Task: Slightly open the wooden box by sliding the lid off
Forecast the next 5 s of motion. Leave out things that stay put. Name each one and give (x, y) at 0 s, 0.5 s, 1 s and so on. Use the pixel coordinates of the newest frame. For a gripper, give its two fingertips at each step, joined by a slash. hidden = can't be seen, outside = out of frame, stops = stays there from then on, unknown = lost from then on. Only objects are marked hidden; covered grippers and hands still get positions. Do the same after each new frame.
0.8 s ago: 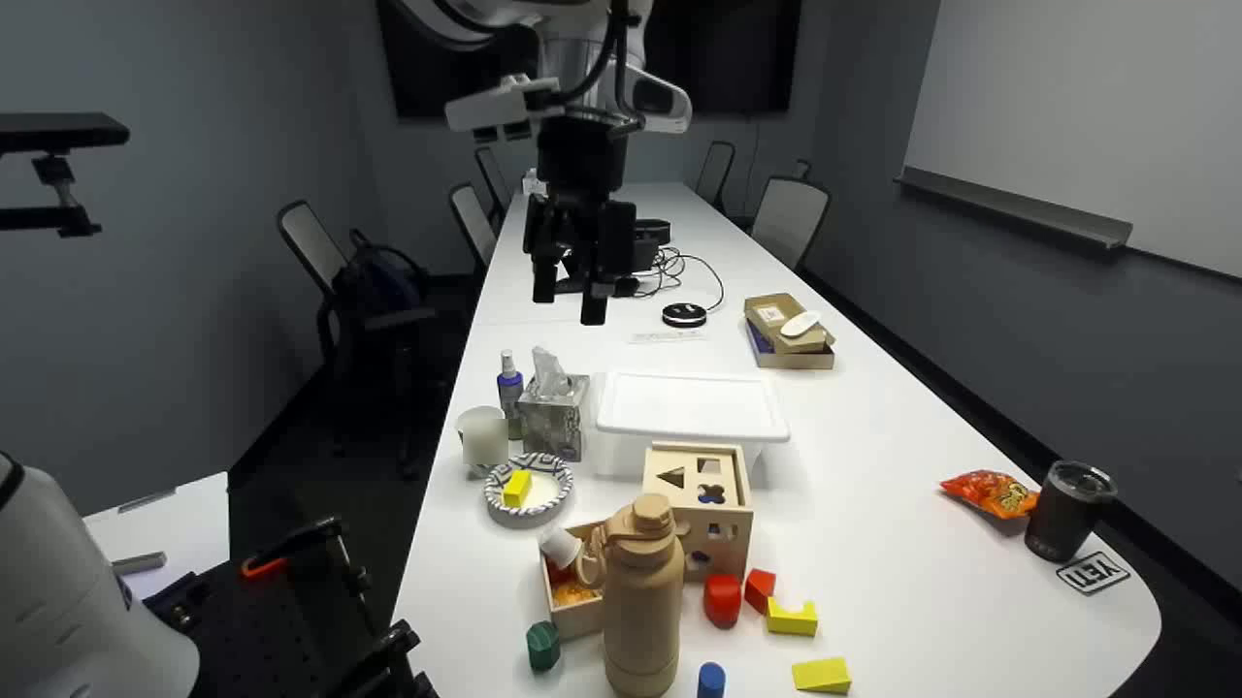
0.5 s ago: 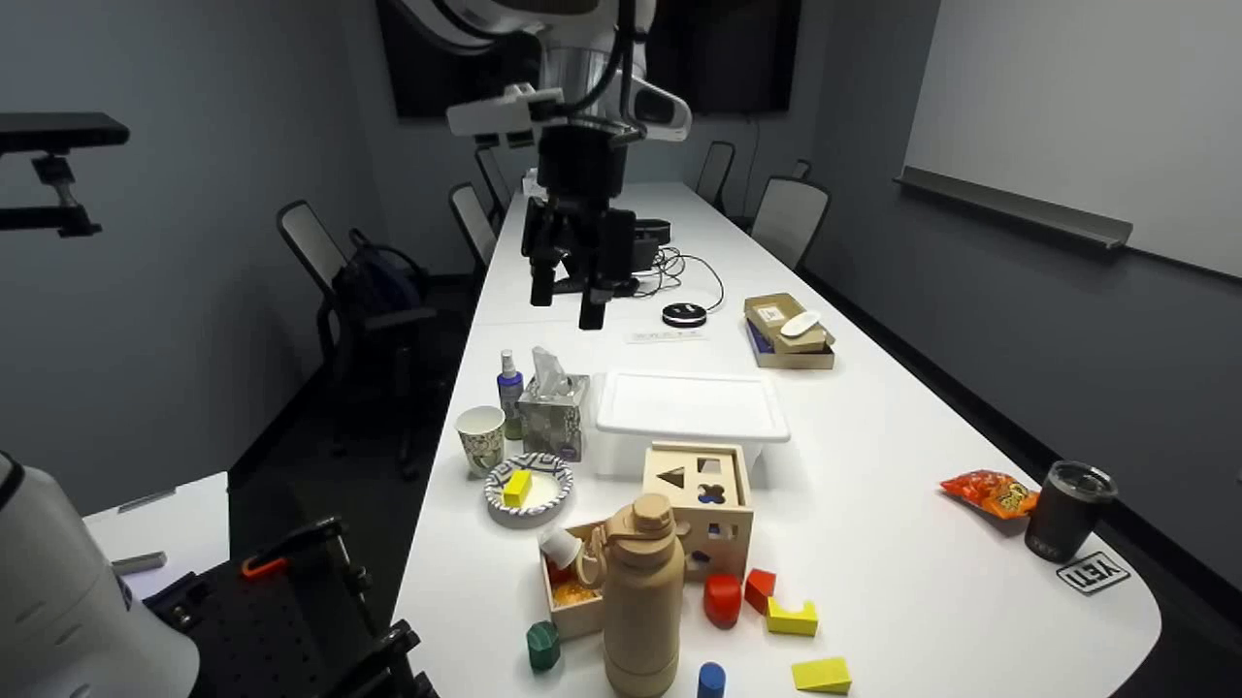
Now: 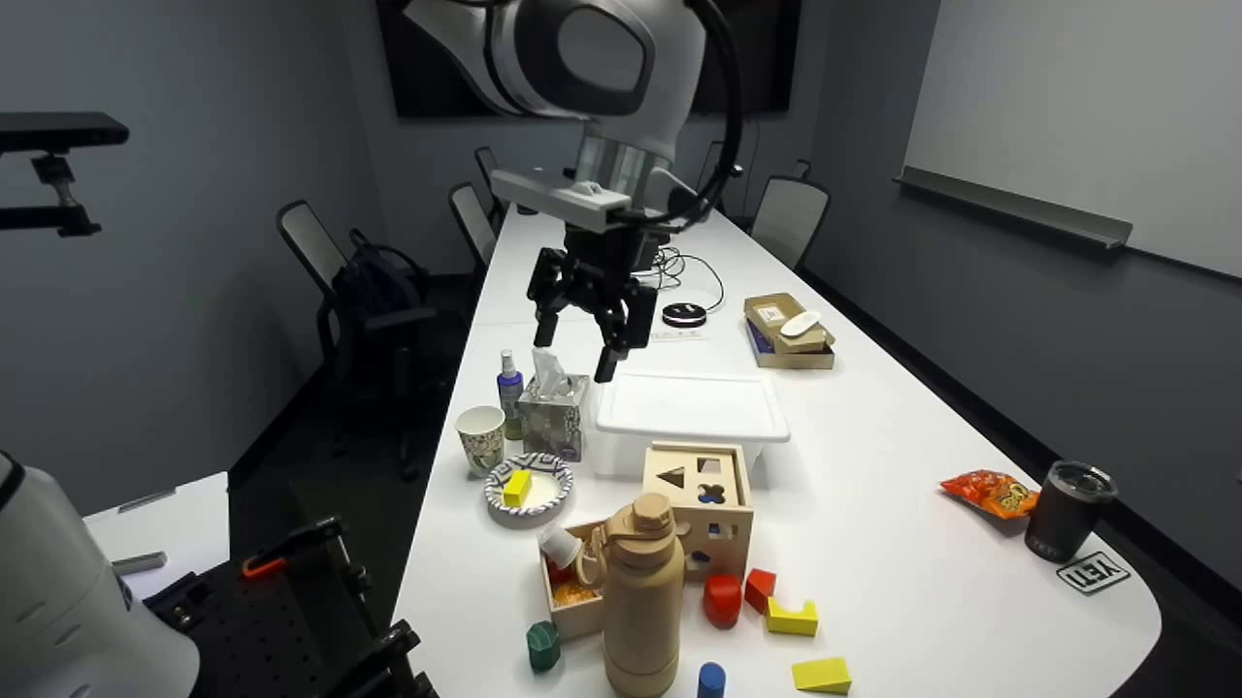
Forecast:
wooden lid with shape cutouts: (693, 477) (693, 477) (693, 477) (693, 477) (693, 477) (693, 477) (693, 477) (685, 477) (672, 477) (659, 477) (643, 474)
gripper: (603, 379)/(547, 347) (653, 420)/(592, 393) (674, 446)/(616, 426) (682, 455)/(626, 438) (662, 475)/(608, 456) (661, 481)/(607, 461) (660, 482)/(606, 462) (657, 483)/(603, 462) (644, 483)/(591, 463) (632, 486)/(579, 465) (620, 483)/(567, 463)

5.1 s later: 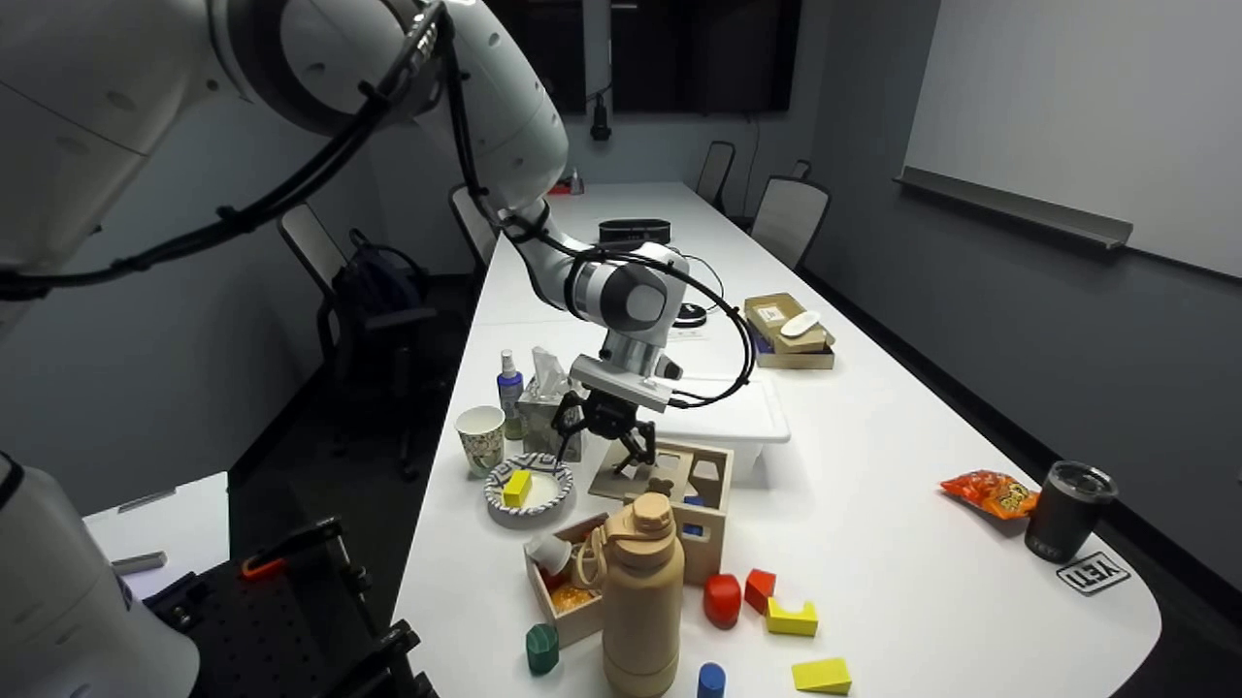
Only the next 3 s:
wooden lid with shape cutouts: (640, 473) (626, 469) (618, 468) (610, 467) stops
wooden shape sorter box: (675, 510) (663, 506) (657, 503) (652, 501) stops
gripper: (617, 482)/(564, 462) (600, 479)/(548, 459) (587, 480)/(535, 459) (570, 478)/(518, 455) (562, 470)/(511, 444) (584, 427)/(528, 400) (595, 395)/(538, 369)

